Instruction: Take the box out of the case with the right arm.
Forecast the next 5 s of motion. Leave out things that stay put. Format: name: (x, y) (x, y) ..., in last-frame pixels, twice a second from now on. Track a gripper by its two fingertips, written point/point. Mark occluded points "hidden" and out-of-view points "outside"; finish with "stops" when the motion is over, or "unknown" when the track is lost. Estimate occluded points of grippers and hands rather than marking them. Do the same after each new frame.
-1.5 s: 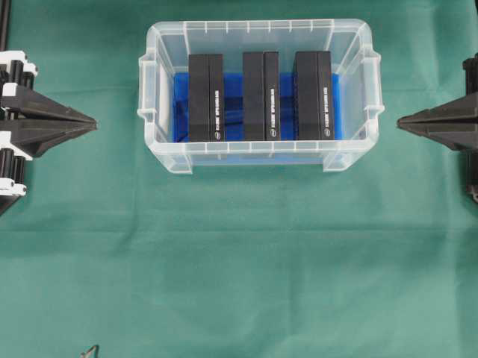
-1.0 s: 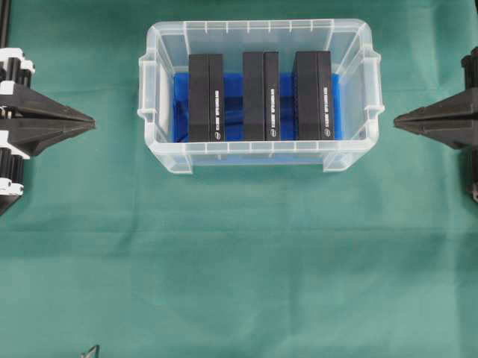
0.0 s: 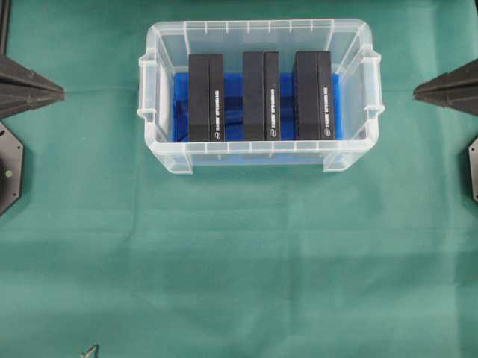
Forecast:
robot's left gripper: (54, 105)/(54, 111) (34, 136)/(33, 141) (16, 148)/(16, 153) stops
robot's right gripper: (417, 105)/(417, 103) (442, 133)/(442, 132) (469, 139)/(469, 137) (463, 140)/(464, 139) (473, 137)/(475, 137) (472, 126)/(474, 126) (467, 73)/(469, 73) (460, 64)/(462, 64) (433, 65)/outside (436, 65)/outside (435, 66)/outside

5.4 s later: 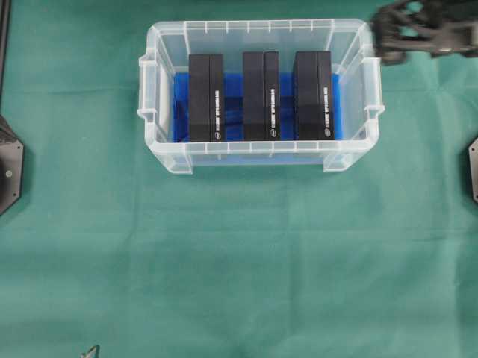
robot's left gripper: (10, 147)/(9, 152) (4, 147)/(3, 152) outside stops
robot's right gripper: (382, 54)/(440, 54) (269, 61)/(326, 56) (236, 66)/(293, 61) (237, 66)/(294, 61) (237, 66)/(294, 61) (237, 66)/(294, 61) (237, 66)/(294, 61) (234, 73)/(289, 67) (239, 97)/(288, 92) (237, 109)/(284, 105) (245, 108)/(280, 108)

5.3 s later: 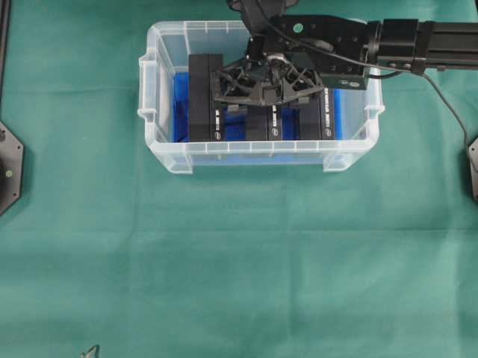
black cardboard box: (264, 101) (267, 81) (273, 60) (273, 60) (273, 60) (273, 60) (274, 81) (279, 135) (283, 190) (285, 225) (283, 230)
robot's right gripper: (244, 106)/(279, 106) (242, 78)/(282, 77) (249, 51)/(293, 51) (248, 51)/(293, 51) (249, 52)/(293, 51) (249, 52)/(293, 51) (248, 54)/(293, 54) (244, 130)/(290, 128) (256, 219)/(304, 218) (259, 220)/(307, 218) (253, 230)/(297, 230)

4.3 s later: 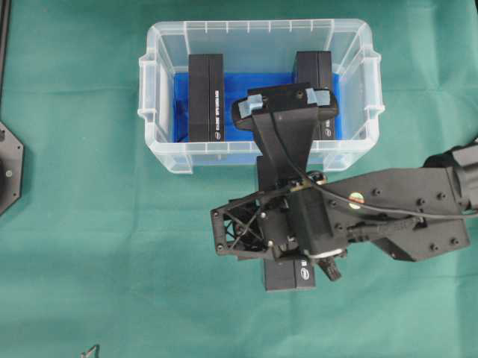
black cardboard box: (286, 223) (284, 228) (282, 233) (279, 236) stops
robot's right gripper: (259, 221)/(307, 219) (260, 221)/(307, 220) (259, 233)/(298, 234) (260, 235)/(297, 236) (253, 234)/(303, 235) (256, 225)/(309, 227) (253, 213)/(312, 213) (287, 212)/(347, 213) (380, 207)/(440, 209) (417, 203)/(477, 205) (414, 175)/(473, 177)

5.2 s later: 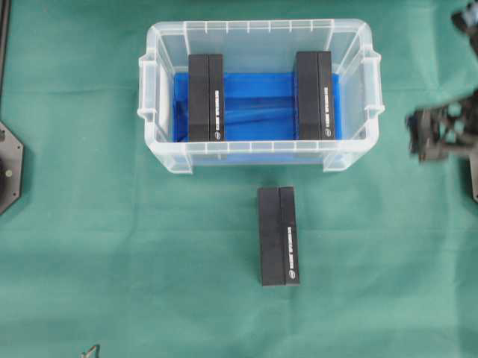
robot's right gripper: (417, 140)/(476, 141) (426, 82)/outside (426, 79)/outside (423, 80)/outside (356, 78)/(413, 77) (234, 73)/(290, 70) (174, 86)/(229, 82) (165, 86)/(222, 81) stops

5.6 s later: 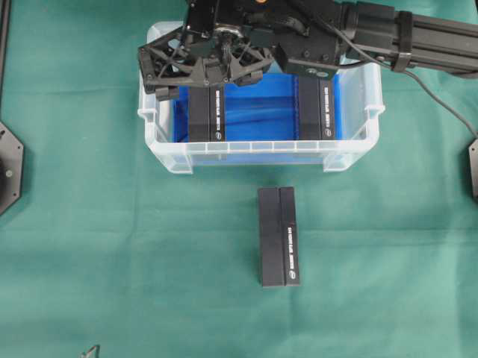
black cardboard box: (206, 102) (206, 102) (206, 102) (208, 102) (210, 102) (211, 102) (209, 96) (206, 80) (206, 69) stops
robot's right gripper: (165, 84)/(223, 81) (171, 89)/(226, 83) (180, 95)/(232, 91) (179, 107)/(228, 105) (184, 110)/(227, 109) (187, 109)/(223, 108) (185, 106)/(222, 106) (178, 74)/(221, 74) (175, 57)/(223, 57) stops

